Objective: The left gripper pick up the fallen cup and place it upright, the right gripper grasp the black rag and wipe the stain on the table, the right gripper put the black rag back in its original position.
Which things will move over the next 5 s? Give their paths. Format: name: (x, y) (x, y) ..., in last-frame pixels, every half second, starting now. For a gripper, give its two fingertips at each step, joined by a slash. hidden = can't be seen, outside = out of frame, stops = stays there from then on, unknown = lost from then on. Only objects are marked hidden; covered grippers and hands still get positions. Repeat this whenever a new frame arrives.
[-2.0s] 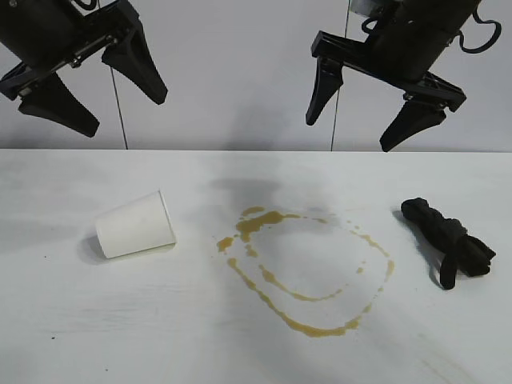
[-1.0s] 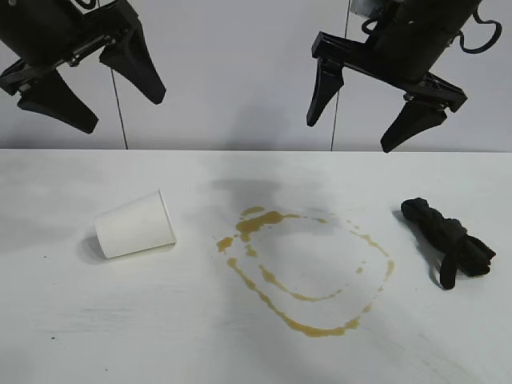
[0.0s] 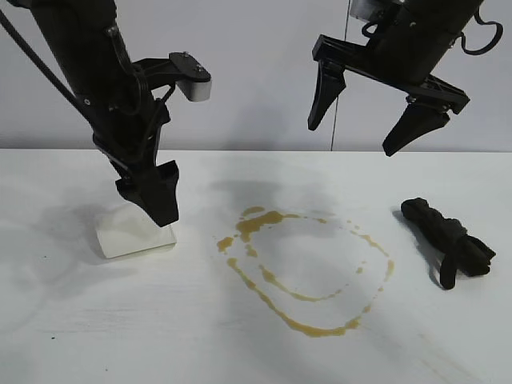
white paper cup: (136, 226) (136, 226) (136, 226) (137, 225) (162, 222) (168, 149) (168, 140) (155, 204) (154, 225) (146, 236) (144, 237)
robot's left gripper: (159, 194)/(172, 224) (140, 213)/(154, 242) (150, 212)/(164, 241) (151, 225)/(162, 247) (179, 220)/(188, 239) (185, 145)/(193, 155) (175, 132)/(183, 143) (162, 194)/(167, 208) (160, 218)/(164, 232) (158, 208)/(166, 226) (92, 104)/(125, 89)

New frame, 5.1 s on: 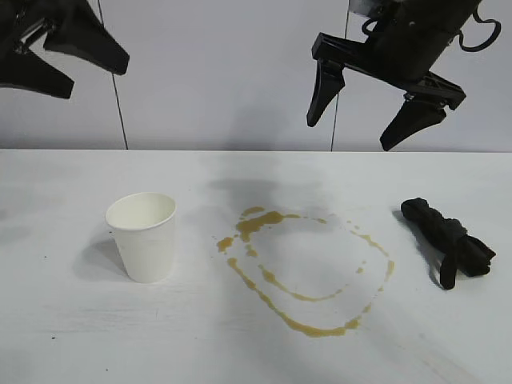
black rag: (449, 240) (449, 240) (449, 240) (447, 239) (398, 223) (284, 214) (258, 228) (339, 202) (422, 275) (334, 317) (268, 256)
robot's left gripper: (90, 95)/(127, 78) (79, 122)/(124, 113) (79, 122)/(124, 112) (79, 122)/(124, 112) (79, 122)/(124, 112) (76, 122)/(121, 114) (73, 123)/(118, 116) stops
robot's right gripper: (326, 131)/(371, 145) (423, 143)/(470, 148) (442, 203)/(487, 207) (444, 251)/(469, 253) (402, 225)/(408, 226) (282, 219)/(287, 219) (261, 234)/(266, 235) (341, 216)/(347, 217) (423, 280)/(429, 281) (332, 320)/(339, 320) (262, 258)/(268, 257)

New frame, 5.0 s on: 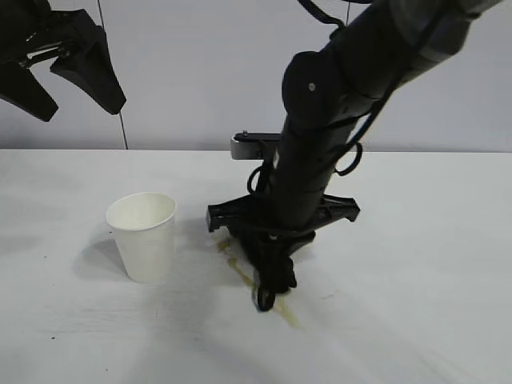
black rag: (266, 261) (287, 207) (264, 213) (242, 246) (287, 291) (288, 294) (284, 292) (265, 249) (279, 218) (231, 238) (238, 270)
robot's right gripper: (266, 263)/(272, 262) (285, 216)/(290, 216) (264, 225)/(268, 225) (241, 254)/(247, 253) (288, 295)/(294, 294) (323, 330)/(330, 328) (284, 297)/(290, 296) (240, 244)/(245, 243) (297, 219)/(301, 219) (218, 248)/(224, 248) (239, 274)/(244, 273)

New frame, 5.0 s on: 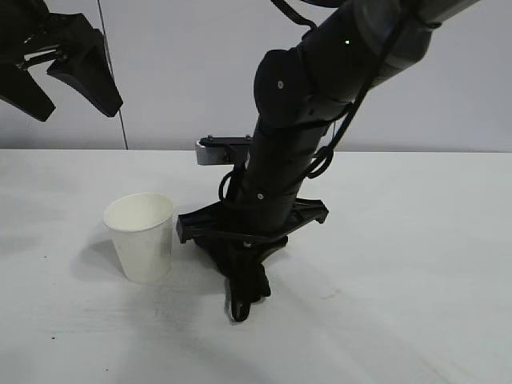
black rag: (238, 270) (291, 296) (371, 288) (302, 224) (247, 201) (245, 203) (300, 201) (387, 236) (394, 247) stops
robot's left gripper: (67, 122)/(112, 119) (67, 123)/(112, 119) (67, 123)/(112, 119) (67, 123)/(112, 119) (67, 123)/(112, 119) (67, 123)/(112, 119) (67, 123)/(112, 119) (66, 123)/(112, 120) (71, 124)/(116, 118) (81, 122)/(126, 112) (81, 122)/(126, 112)
robot's right gripper: (239, 274)/(244, 273) (294, 308)/(300, 307) (369, 294)/(375, 293) (303, 229)/(308, 228) (230, 215)/(234, 215) (256, 212)/(260, 212) (301, 211)/(306, 210) (390, 243)/(396, 243) (375, 191)/(428, 194) (369, 132)/(425, 144) (370, 137)/(427, 149)

